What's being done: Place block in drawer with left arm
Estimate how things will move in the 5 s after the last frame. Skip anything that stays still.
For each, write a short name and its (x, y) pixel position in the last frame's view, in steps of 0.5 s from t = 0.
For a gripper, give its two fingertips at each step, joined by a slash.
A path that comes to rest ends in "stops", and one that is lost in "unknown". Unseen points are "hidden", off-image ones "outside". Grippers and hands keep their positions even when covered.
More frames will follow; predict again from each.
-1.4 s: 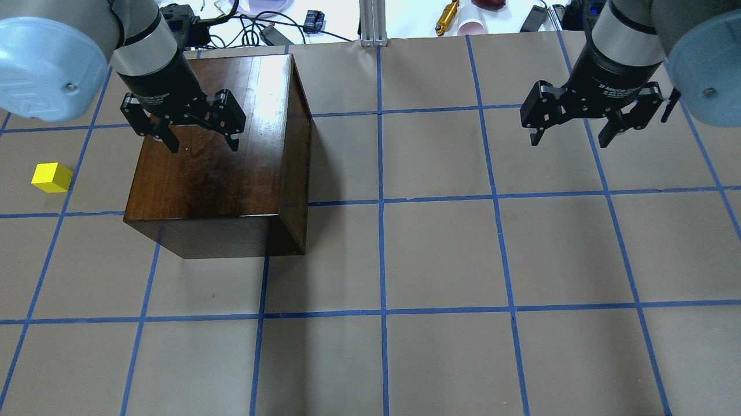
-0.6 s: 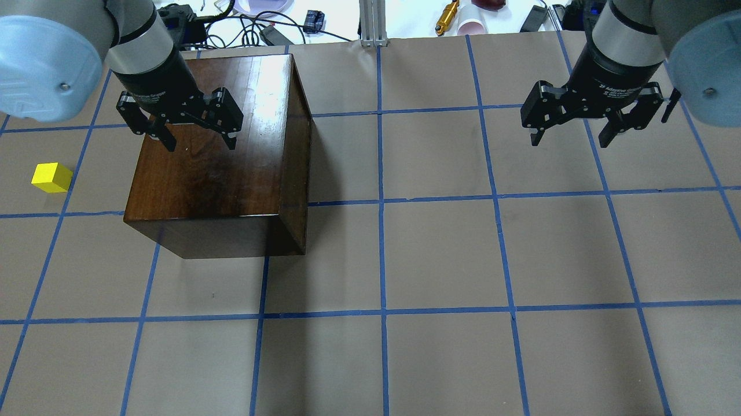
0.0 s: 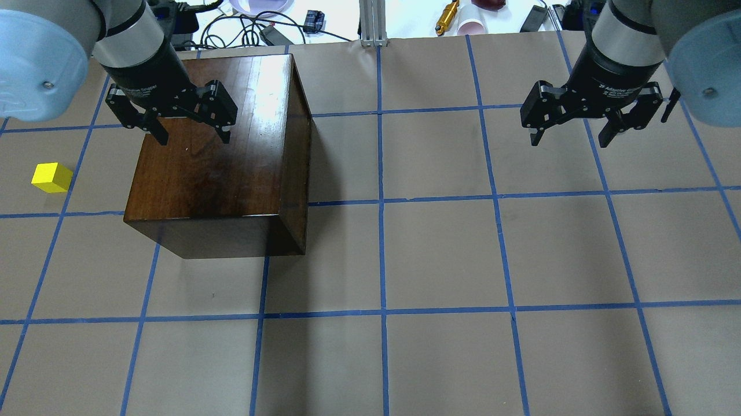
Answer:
robot's left gripper: (169, 141)/(227, 140) (169, 143)/(227, 140) (172, 146)/(229, 144) (152, 143)/(209, 137) (95, 138)/(145, 131) (45, 138)/(91, 135) (39, 147)/(76, 144) (68, 165)/(100, 160) (89, 169)/(121, 161) (106, 169)/(137, 159) (111, 171)/(141, 161)

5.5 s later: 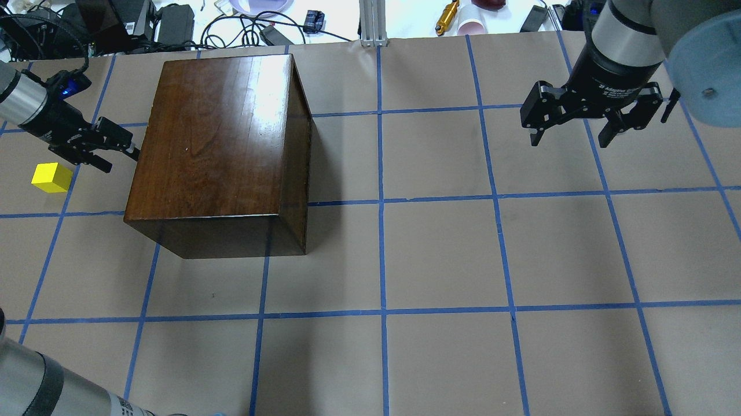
wooden drawer with pale interior: hidden hidden hidden (200, 151) (196, 151) (192, 151) (188, 152) (184, 152) (177, 153) (171, 153) (164, 154)
robot's left gripper: (113, 170)/(143, 160) (124, 165)/(154, 156) (123, 162)/(154, 154) (120, 160)/(151, 155) (115, 158)/(146, 153) (110, 157)/(142, 154) (106, 156)/(137, 155) (102, 154)/(132, 154) (100, 149)/(129, 151) (94, 146)/(124, 149) (86, 148)/(115, 152)

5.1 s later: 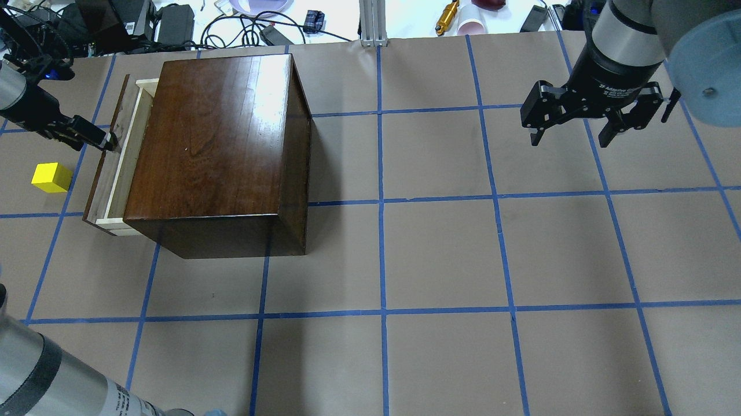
wooden drawer with pale interior: (163, 154) (157, 154) (151, 155) (146, 155) stops
robot's left gripper: (83, 148)/(113, 152) (76, 148)/(106, 152) (69, 149)/(98, 154) (62, 148)/(91, 155) (58, 148)/(87, 154) (46, 143)/(76, 150) outside/(33, 146) (2, 153)/(37, 155) (12, 166)/(48, 166) (25, 174)/(59, 173) (33, 177)/(64, 175)

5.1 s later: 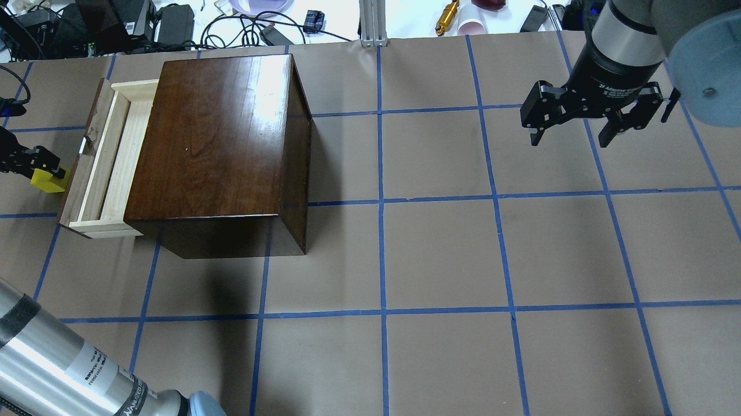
yellow block: (51, 178) (41, 169) (19, 141) (22, 110) (77, 102) (106, 120) (122, 137) (130, 146) stops
robot's left gripper: (35, 177)/(64, 175) (29, 165)/(50, 164) (6, 138)/(28, 138) (17, 100)/(41, 99) (71, 101)/(96, 98) (101, 122)/(123, 119) (115, 137)/(137, 134) (121, 145)/(143, 141) (102, 139)/(140, 133) (86, 121)/(128, 114) (106, 97)/(154, 93)

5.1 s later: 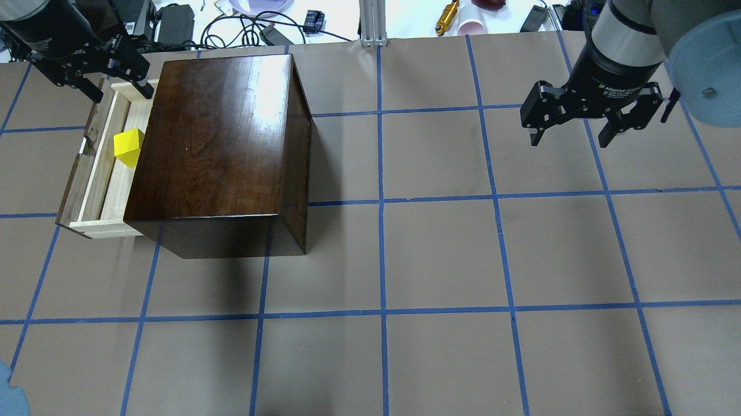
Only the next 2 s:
robot's left gripper: (111, 96)/(161, 93) (158, 111)/(212, 112) (177, 142)/(232, 146) (172, 149)/(228, 152) (170, 148)/(226, 151)

